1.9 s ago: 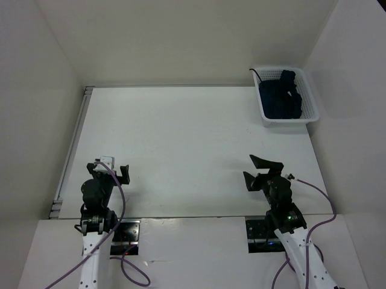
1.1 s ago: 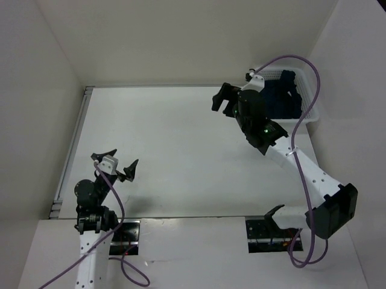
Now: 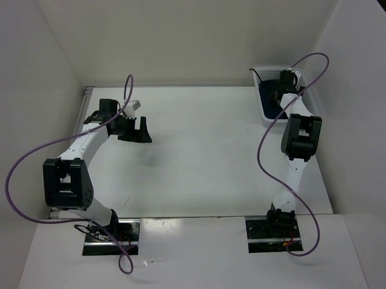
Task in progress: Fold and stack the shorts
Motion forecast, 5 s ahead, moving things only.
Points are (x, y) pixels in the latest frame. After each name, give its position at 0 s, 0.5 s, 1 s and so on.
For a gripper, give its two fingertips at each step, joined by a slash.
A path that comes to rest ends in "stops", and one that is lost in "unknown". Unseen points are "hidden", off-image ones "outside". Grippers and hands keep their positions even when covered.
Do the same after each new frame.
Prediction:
navy blue shorts: (280, 97) (280, 97) (282, 92) (248, 77) (197, 115) (177, 135) stops
robot's left gripper: (137, 139)/(151, 141) (137, 139)/(151, 141) (134, 131)/(149, 134) (129, 112)/(146, 116) (124, 113)/(142, 118) (120, 131)/(137, 133) (108, 122)/(124, 119) (119, 132)/(131, 130) (131, 133)/(131, 133) (123, 107)/(123, 107) (126, 119)/(126, 119)
robot's right gripper: (277, 100)/(294, 104) (289, 107)/(290, 108) (298, 66)/(298, 66) outside (217, 57)/(232, 58) (206, 97)/(215, 100) (195, 117)/(204, 119) (190, 122)/(198, 124) (191, 111)/(191, 111) (206, 101)/(213, 104) (186, 124)/(193, 127)

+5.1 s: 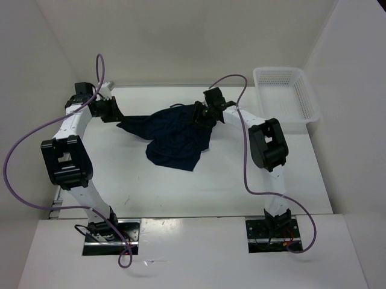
navy blue shorts: (176, 134) (176, 134) (176, 119) (177, 92) (175, 130) (174, 136) (174, 136) (174, 136) (174, 136) (179, 128) (197, 100)
robot's left gripper: (126, 119)/(126, 119) (126, 120)/(126, 120) (126, 121)/(126, 121) (98, 73)/(98, 73) (120, 143)/(121, 142) (114, 151)/(121, 149) (113, 146)/(121, 144) (117, 146)/(120, 145) (121, 146)/(121, 146) (111, 113)/(111, 113) (98, 83)/(98, 83)
robot's right gripper: (187, 125)/(194, 128) (193, 126)/(201, 129) (188, 126)/(191, 128) (217, 66)/(217, 66) (222, 133)/(232, 136) (216, 123)/(225, 125) (207, 129)/(217, 131) (203, 131)/(212, 132) (207, 131)/(210, 132) (207, 108)/(207, 108) (233, 66)/(233, 66)

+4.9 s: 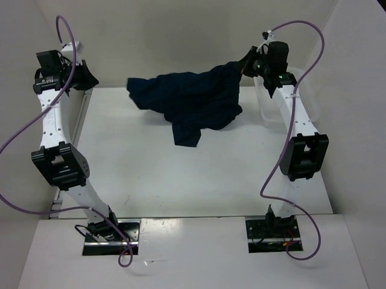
navy blue shorts: (192, 100) (216, 102) (216, 108) (216, 111) (216, 112) (216, 113) (216, 113) (217, 112) (192, 87) (183, 123) (189, 137)
robot's left gripper: (98, 81)/(98, 81) (119, 86)/(121, 86) (174, 119)/(180, 121) (177, 112)/(183, 114) (180, 108)/(187, 111) (180, 109)/(188, 112) (181, 110)/(182, 111) (181, 103)/(181, 103) (115, 60)/(115, 60) (126, 130)/(126, 130) (122, 158)/(122, 158)
robot's right gripper: (233, 66)/(233, 66) (223, 56)/(223, 56) (224, 86)/(224, 86) (228, 88)/(228, 88) (228, 93)/(228, 93) (229, 94)/(229, 94) (230, 93)/(230, 93) (231, 93)/(231, 93) (231, 52)/(231, 52) (221, 131)/(221, 131) (230, 154)/(230, 154)

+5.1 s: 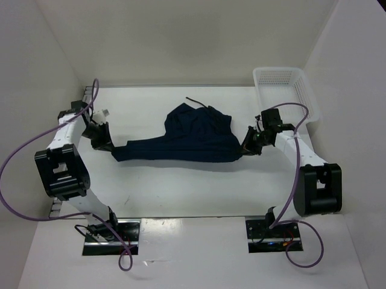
navy blue shorts: (191, 138) (184, 152) (184, 152) (183, 153) (184, 157) (185, 158) (185, 158) (183, 158) (177, 157) (170, 156) (169, 155)
robot's left gripper: (115, 151)/(115, 151) (116, 172)/(122, 170) (118, 142)/(126, 141) (131, 141)/(131, 141) (118, 154)/(126, 152) (160, 106)/(171, 109) (172, 116)/(181, 119) (180, 128)/(180, 128) (159, 107)/(159, 107) (167, 130)/(175, 133) (165, 109)/(175, 112)
robot's right gripper: (236, 153)/(236, 153) (236, 157)/(245, 160) (226, 159)/(235, 163) (226, 166)/(226, 166) (227, 172)/(233, 174) (222, 131)/(233, 135) (227, 129)/(239, 132) (227, 135)/(227, 135) (212, 131)/(213, 131) (213, 132)/(214, 133) (214, 136)/(215, 136)

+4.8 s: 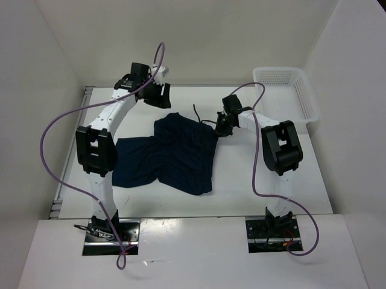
navy blue shorts: (169, 155) (170, 154) (170, 149) (170, 142) (171, 140) (171, 142) (171, 142) (171, 142) (173, 134) (172, 139) (170, 146)
robot's left gripper: (161, 104)/(171, 107) (168, 122)/(172, 123) (154, 106)/(154, 106) (129, 75)/(129, 75) (128, 143)/(133, 144) (132, 93)/(144, 94) (145, 106)/(157, 108) (152, 109)/(152, 109) (143, 96)/(143, 96) (117, 77)/(117, 77) (118, 141)/(118, 141)
robot's right gripper: (214, 136)/(215, 136) (214, 136)/(215, 136) (222, 127)/(223, 127) (229, 112)/(230, 113) (228, 119)/(229, 119) (227, 121)/(228, 121) (226, 123)/(227, 123) (227, 119)/(228, 120) (230, 107)/(231, 107) (229, 114)/(230, 114) (223, 134)/(224, 133)

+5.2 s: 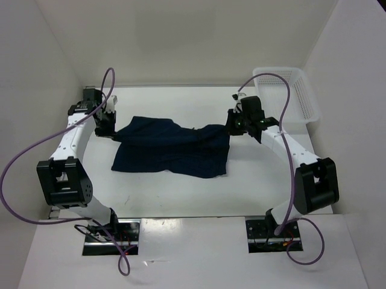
navy blue shorts: (170, 148) (168, 158) (169, 160) (169, 160) (164, 158) (163, 131) (163, 127) (163, 126) (164, 127) (164, 128) (163, 132)
robot's left gripper: (114, 137)/(114, 137) (112, 164)/(112, 164) (111, 170)/(111, 170) (110, 168)/(110, 168) (112, 168)/(112, 168) (114, 137)/(114, 137) (120, 147)/(120, 147) (120, 146)/(120, 146) (112, 116)/(112, 116) (109, 140)/(109, 140) (111, 150)/(111, 150)
robot's right gripper: (224, 131)/(225, 131) (213, 160)/(219, 159) (210, 170)/(217, 168) (217, 160)/(225, 162) (214, 170)/(217, 171) (212, 122)/(216, 124) (212, 117)/(220, 121) (209, 123)/(216, 127) (211, 114)/(211, 114) (217, 131)/(217, 131) (213, 141)/(220, 145)

